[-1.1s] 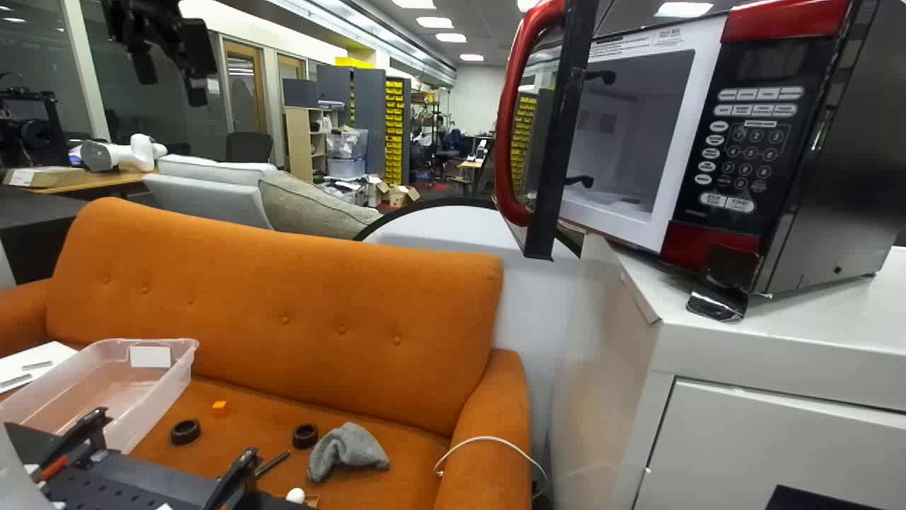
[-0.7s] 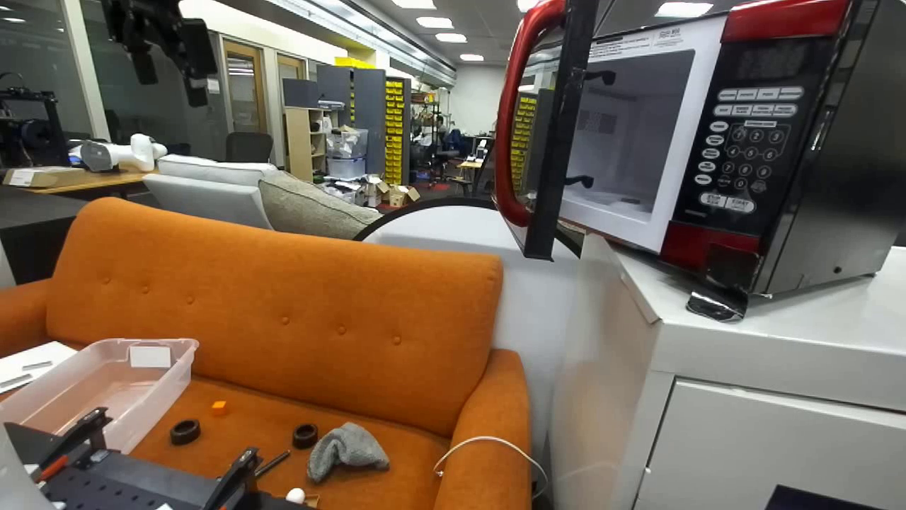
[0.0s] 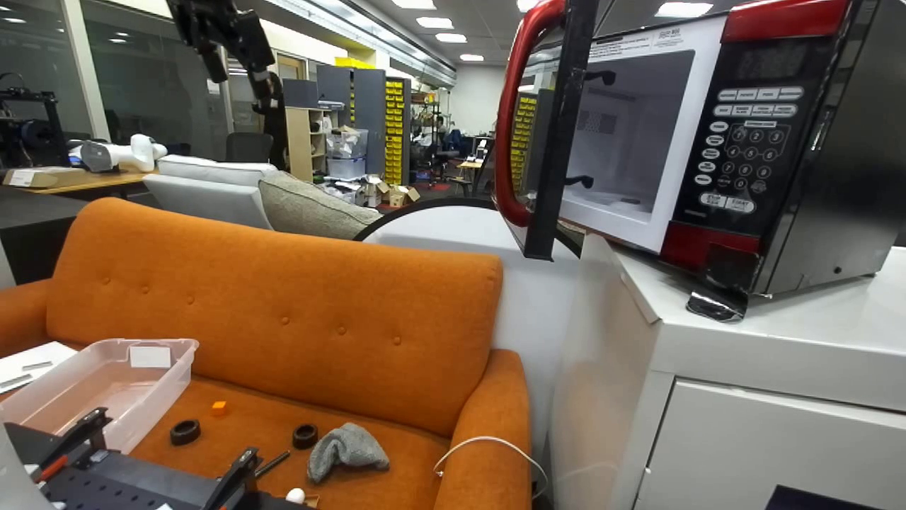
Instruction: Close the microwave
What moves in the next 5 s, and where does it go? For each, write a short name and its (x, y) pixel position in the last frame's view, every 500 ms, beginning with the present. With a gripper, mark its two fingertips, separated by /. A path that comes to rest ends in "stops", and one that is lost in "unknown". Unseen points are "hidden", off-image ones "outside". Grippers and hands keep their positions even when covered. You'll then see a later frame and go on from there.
gripper: (266, 95)/(225, 80) (318, 80)/(281, 74) (341, 84)/(308, 79) (419, 82)/(395, 79) (449, 57)/(440, 61) (465, 65)/(460, 72) (465, 67)/(460, 73) (472, 95)/(472, 98) (472, 122)/(475, 119) (497, 124)/(503, 120) (526, 137)/(530, 131)

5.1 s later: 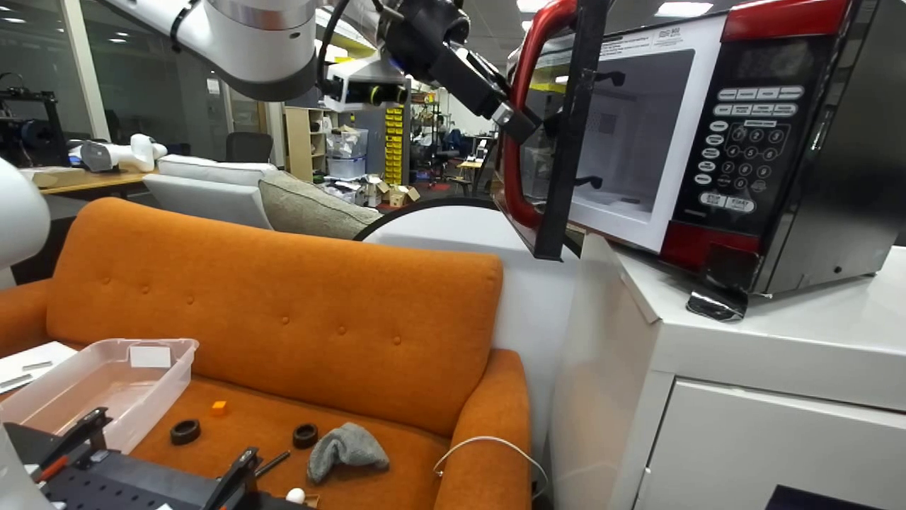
red microwave door: (548, 123) (557, 125) (566, 126) (578, 128) (590, 129) (596, 129) stops
gripper: (530, 139)/(534, 132) (547, 146)/(548, 142) (564, 146)/(564, 143) (591, 148)/(591, 145) (623, 130)/(624, 128) (643, 130)/(644, 130) (654, 131)/(655, 131) (649, 130)/(653, 130) (644, 103)/(649, 101) (604, 87)/(597, 82) (486, 92)/(478, 76)

